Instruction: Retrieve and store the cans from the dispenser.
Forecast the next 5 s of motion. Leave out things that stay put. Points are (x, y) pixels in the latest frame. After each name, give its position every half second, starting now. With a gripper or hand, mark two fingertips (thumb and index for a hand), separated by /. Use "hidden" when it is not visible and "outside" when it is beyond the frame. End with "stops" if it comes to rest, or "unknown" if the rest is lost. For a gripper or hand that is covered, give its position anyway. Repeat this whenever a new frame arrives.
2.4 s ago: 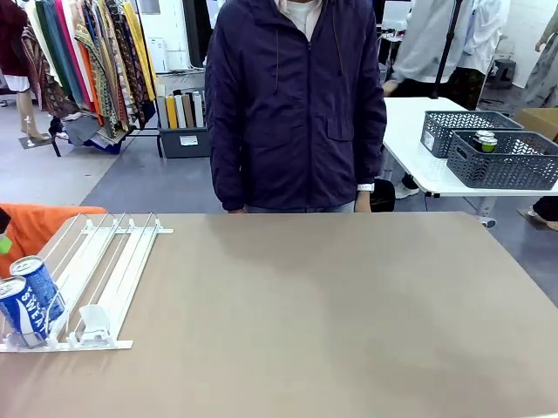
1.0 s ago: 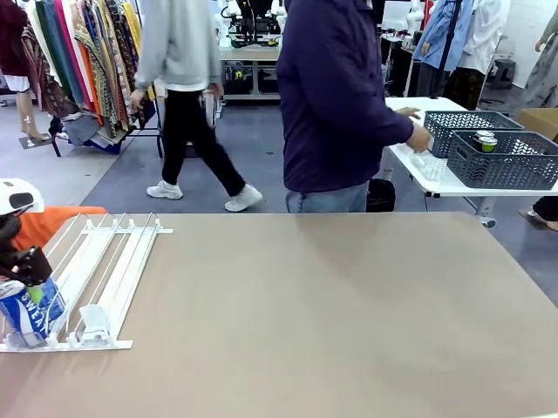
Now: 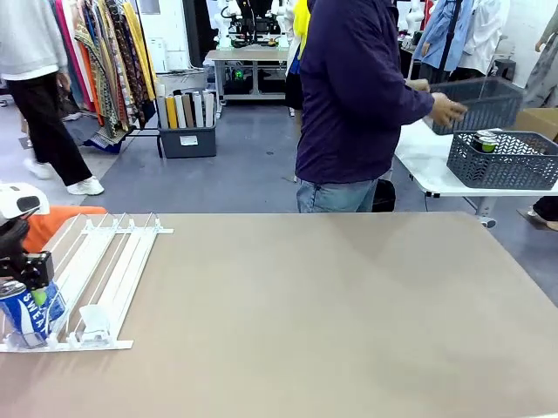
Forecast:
blue drink can: (23, 312) (23, 312) (18, 307) hidden hidden hidden (116, 227) (241, 264) (277, 300) (281, 308) (285, 309)
blue drink can: (38, 288) (38, 288) (36, 292) (24, 312) stops
dark gray plastic basket: (474, 105) (521, 80) (484, 190) (455, 249) (458, 257) (460, 264) stops
hand on the left: (459, 104)/(467, 109) (487, 83)/(500, 86) (414, 161)/(422, 175) (393, 192)/(391, 218) (337, 201)/(332, 218) (278, 212)/(272, 222) (246, 221)/(239, 232) outside outside outside outside
hand on the right: (428, 91)/(431, 85) (473, 78)/(478, 71) (456, 149)/(469, 143) (446, 196)/(462, 193) (395, 204)/(407, 207) (353, 212)/(361, 220) (347, 214)/(355, 224) (351, 215)/(358, 226) (357, 214)/(364, 225) (368, 215)/(375, 225) (383, 217)/(390, 227)
robot's left gripper: (41, 301)/(3, 304) (37, 304)/(6, 306) (23, 293)/outside outside outside outside (129, 202)/(95, 203) (280, 261)/(251, 253) (292, 307)/(267, 293) (297, 311)/(274, 297) (304, 305)/(273, 288)

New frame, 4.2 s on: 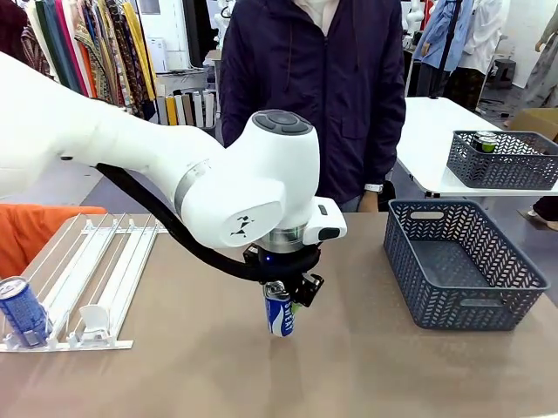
blue drink can: (279, 307) (283, 308) (286, 309) (287, 309) (287, 309) (287, 309) (370, 223) (443, 227) (437, 237) stops
hand on the left: outside outside outside outside outside (311, 300)/(270, 320) (380, 199)/(385, 230) (447, 199)/(469, 220) (439, 207)/(453, 225) (352, 209)/(357, 224) (266, 211)/(262, 223)
hand on the right: (359, 213)/(366, 224) (374, 215)/(381, 226) (389, 217)/(396, 228) (384, 215)/(390, 226) (373, 213)/(381, 223) (363, 210)/(371, 219) (363, 214)/(370, 224) (377, 212)/(383, 222) outside outside (341, 212)/(349, 223)
robot's left gripper: (294, 309)/(271, 294) (298, 309)/(275, 295) (308, 299)/(269, 279) (278, 260)/(230, 251) (66, 199)/(30, 231) outside outside outside outside (5, 247)/outside (11, 265)/outside

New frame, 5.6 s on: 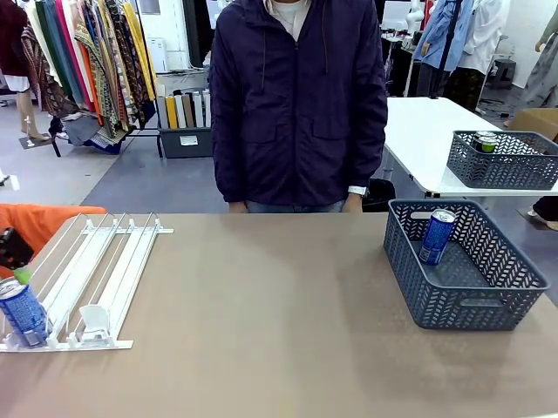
blue drink can: (24, 312) (24, 312) (24, 312) (24, 312) (22, 308) (19, 302) hidden hidden (65, 234) (222, 265) (268, 297)
hand on the left: (247, 219)/(240, 230) (241, 218)/(234, 229) (249, 218)/(242, 229) (257, 219)/(250, 230) (265, 215)/(258, 227) (269, 213)/(262, 224) (270, 212)/(264, 224) (271, 212)/(264, 224) (271, 212)/(264, 224) (271, 212)/(264, 224) outside
hand on the right: (343, 214)/(350, 225) (347, 214)/(354, 225) (352, 213)/(359, 224) (357, 212)/(364, 223) (369, 215)/(376, 225) stops
robot's left gripper: (24, 282)/outside (33, 296)/outside (38, 301)/outside (36, 309)/outside (32, 307)/(2, 309) (10, 286)/outside outside outside (80, 224)/(46, 222) (261, 273)/(230, 268) (282, 294)/(253, 290)

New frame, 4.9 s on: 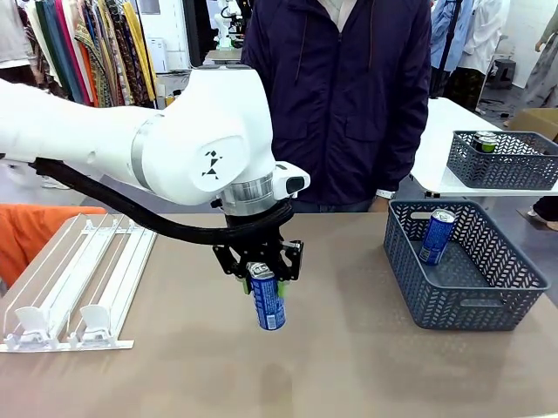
blue drink can: (267, 296) (272, 299) (278, 302) (283, 306) (286, 305) (288, 305) (288, 305) (288, 305) (313, 286) (437, 227) (431, 253)
hand on the left: outside outside outside outside outside (276, 211)/(269, 221) (289, 207)/(282, 212) (300, 259)/(266, 281) (321, 255)/(309, 287) (440, 201)/(451, 218) (408, 210)/(412, 217)
robot's left gripper: (281, 293)/(252, 289) (287, 295)/(258, 290) (296, 303)/(269, 299) (297, 304)/(270, 300) (310, 294)/(267, 289) (284, 237)/(236, 238) (144, 193)/(120, 222) (37, 199)/(43, 247) (35, 189)/(42, 237) stops

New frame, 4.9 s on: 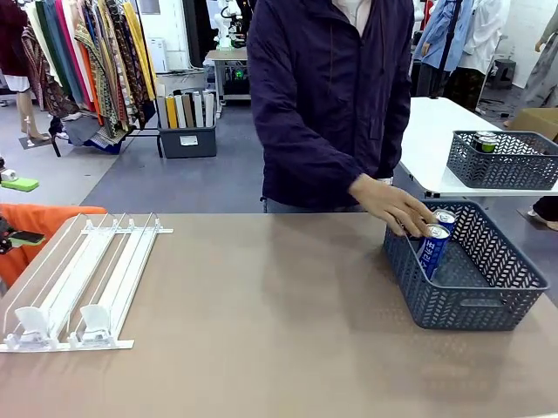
blue drink can: (437, 237) (437, 237) (437, 237) (437, 237) (437, 237) (468, 184) (495, 131) (472, 134) (454, 136) stops
blue drink can: (431, 253) (431, 253) (431, 253) (431, 253) (431, 253) (476, 193) (515, 134) (489, 135) (468, 137) stops
dark gray plastic basket: (460, 264) (460, 264) (460, 264) (460, 264) (460, 264) (490, 202) (514, 139) (485, 136) (463, 134) (467, 135) (471, 136)
hand on the left: (432, 216)/(437, 223) (312, 185)/(312, 193) (269, 211)/(263, 222) (303, 197)/(301, 205) (384, 209)/(378, 234) (445, 172)/(447, 191) (485, 130)/(495, 140) (467, 131)/(470, 141) (437, 140)/(434, 151) (361, 179)/(356, 189) (285, 218)/(278, 228)
hand on the right: (370, 207)/(377, 217) (357, 212)/(364, 222) (360, 213)/(367, 224) (396, 199)/(406, 201) (448, 210)/(458, 205) (466, 164)/(474, 157) (473, 114)/(480, 107) outside outside outside (371, 210)/(379, 217)

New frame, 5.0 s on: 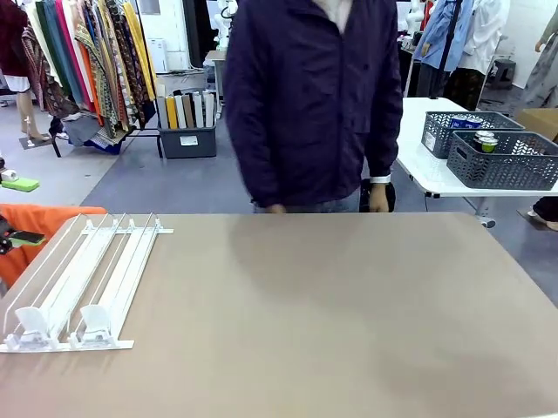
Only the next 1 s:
hand on the left: (285, 218)/(278, 228) (226, 221)/(219, 231) (221, 222)/(214, 233)
hand on the right: (371, 210)/(379, 217) (336, 213)/(344, 223) (342, 212)/(350, 221)

